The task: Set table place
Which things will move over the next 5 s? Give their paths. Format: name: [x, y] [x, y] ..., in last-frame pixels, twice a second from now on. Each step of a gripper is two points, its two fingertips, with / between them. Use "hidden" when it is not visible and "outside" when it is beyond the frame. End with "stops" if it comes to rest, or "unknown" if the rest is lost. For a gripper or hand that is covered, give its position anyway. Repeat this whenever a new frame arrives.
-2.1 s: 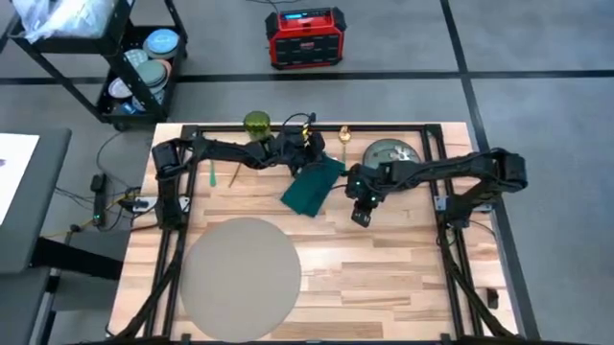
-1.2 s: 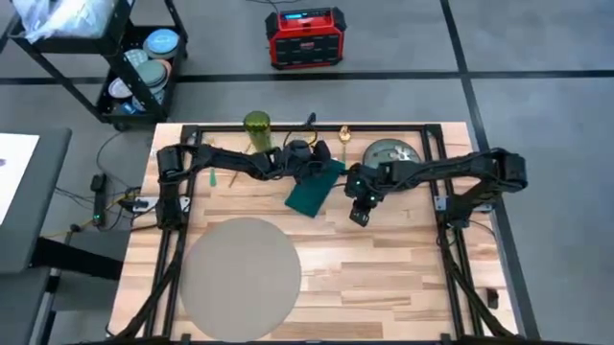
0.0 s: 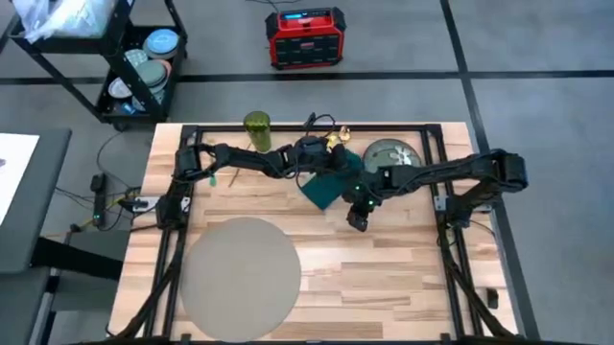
dark teal folded napkin: [332, 178] [333, 179] [333, 179] [334, 179] [334, 179] [331, 181] [313, 192] [290, 196] [293, 184] [272, 203] [251, 221]
left gripper: [332, 173]/[338, 168] [324, 176]/[332, 167] [315, 178]/[325, 167] [309, 180]/[321, 167] [311, 183]/[322, 171] [313, 189]/[318, 183] [300, 196]/[304, 191] [281, 196]/[286, 192] [283, 181]/[288, 177] [263, 198]/[268, 194] [243, 214]/[248, 210]

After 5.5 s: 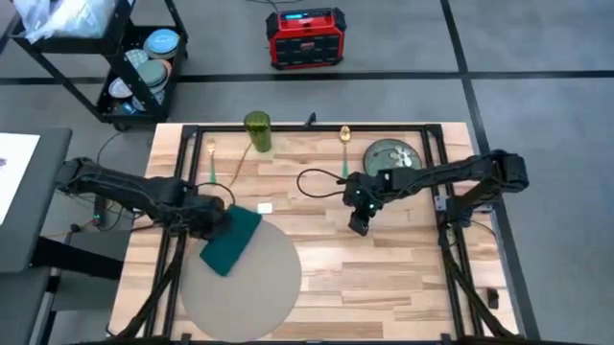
dark teal folded napkin: [230, 240] [234, 235] [236, 233] [234, 235] [234, 235] [234, 235] [234, 235] [239, 231] [248, 225] stops
round grey placemat: [241, 279] [241, 279] [241, 279] [241, 279] [241, 279] [241, 279] [241, 279] [254, 270] [276, 256] stops
left gripper: [224, 231]/[227, 226] [227, 226]/[230, 221] [225, 225]/[231, 217] [223, 213]/[230, 200] [238, 193]/[245, 181] [266, 229]/[275, 219] [274, 262]/[282, 254] [281, 253]/[288, 246] [296, 225]/[302, 219] [303, 231]/[310, 224] [264, 221]/[271, 215]
right gripper: [336, 181]/[343, 197] [335, 184]/[343, 200] [334, 185]/[342, 201] [334, 183]/[342, 199] [335, 182]/[343, 197] [338, 184]/[346, 200] [360, 181]/[367, 196] [377, 171]/[383, 187] [383, 158]/[386, 176] [375, 157]/[379, 175] [373, 162]/[378, 179]

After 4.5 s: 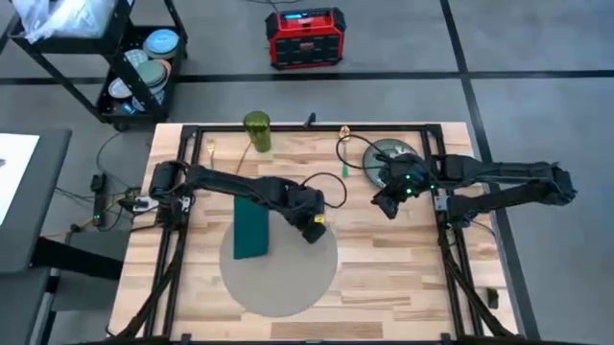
dark teal folded napkin: [251, 224] [251, 224] [251, 224] [260, 229] [263, 226] [266, 222] stops
round grey placemat: [278, 258] [278, 258] [278, 258] [293, 264] [298, 256] [304, 248] stops
left gripper: [303, 231]/[310, 224] [264, 221]/[271, 215] [273, 252]/[280, 245] [292, 257]/[298, 250] [282, 239]/[290, 232] [273, 220]/[281, 214] [266, 233]/[274, 227] [250, 251]/[258, 243] [241, 241]/[249, 232] [241, 217]/[247, 206] [245, 202]/[250, 192]
right gripper: [375, 157]/[379, 175] [373, 162]/[378, 179] [373, 164]/[378, 181] [373, 164]/[378, 181] [357, 174]/[364, 190] [341, 184]/[349, 199] [325, 196]/[333, 210] [320, 201]/[328, 214] stops

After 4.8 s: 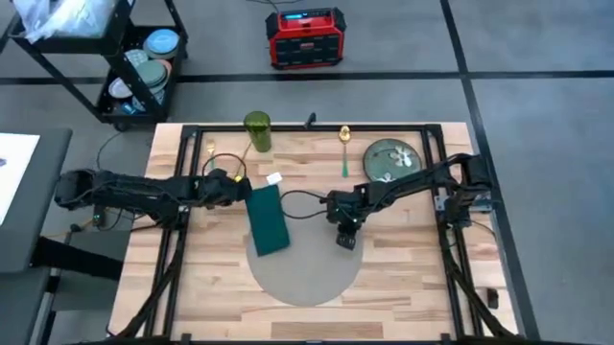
dark teal folded napkin: [267, 221] [272, 223] [277, 225] [255, 241] [238, 253] stops
left gripper: [241, 202]/[247, 191] [251, 201]/[255, 193] [261, 200]/[264, 196] [241, 215]/[245, 210] [226, 225]/[230, 221] [229, 222]/[233, 218] [231, 220]/[235, 215] [232, 219]/[238, 212] [233, 213]/[240, 203] [221, 183]/[231, 179] [212, 160]/[225, 159]

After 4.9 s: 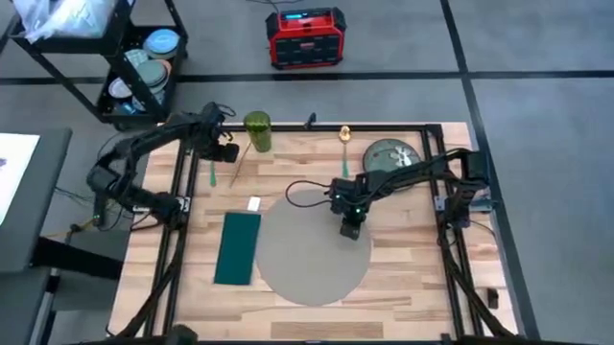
gold fork with green handle: [212, 163] [212, 163] [212, 163] [212, 163] [212, 163] [212, 163] [212, 163] [212, 163] [213, 163] [215, 161] [216, 175]
left gripper: [211, 160]/[224, 159] [214, 162]/[228, 161] [214, 162]/[228, 161] [208, 157]/[224, 155] [205, 161]/[220, 159] [206, 171]/[221, 168] [207, 159]/[221, 157] [206, 161]/[220, 160] [210, 163]/[216, 163] [213, 162]/[218, 162] [214, 176]/[219, 176]

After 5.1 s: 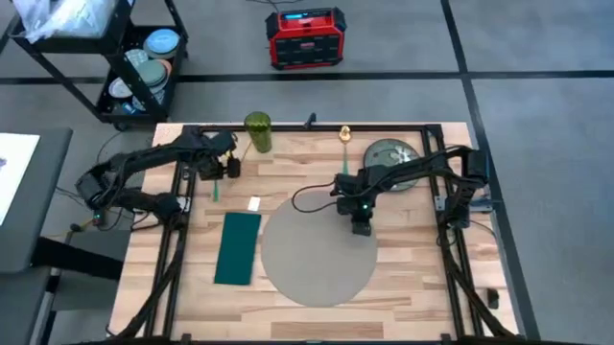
gold fork with green handle: [216, 177] [229, 214] [232, 248] [233, 244] [236, 245] stops
left gripper: [214, 178]/[219, 178] [227, 214]/[232, 214] [230, 248]/[235, 248] [231, 245]/[236, 245] [233, 246]/[239, 247] [232, 247]/[244, 249] [239, 206]/[252, 207] [229, 174]/[242, 175] [232, 172]/[243, 174] [236, 172]/[242, 173] [227, 179]/[232, 180]
right gripper: [329, 194]/[339, 208] [328, 198]/[338, 212] [328, 200]/[338, 215] [328, 200]/[338, 215] [329, 203]/[339, 218] [328, 203]/[339, 218] [337, 157]/[342, 172] [345, 139]/[350, 156] [342, 142]/[348, 160] [342, 147]/[347, 164] [341, 147]/[347, 164]

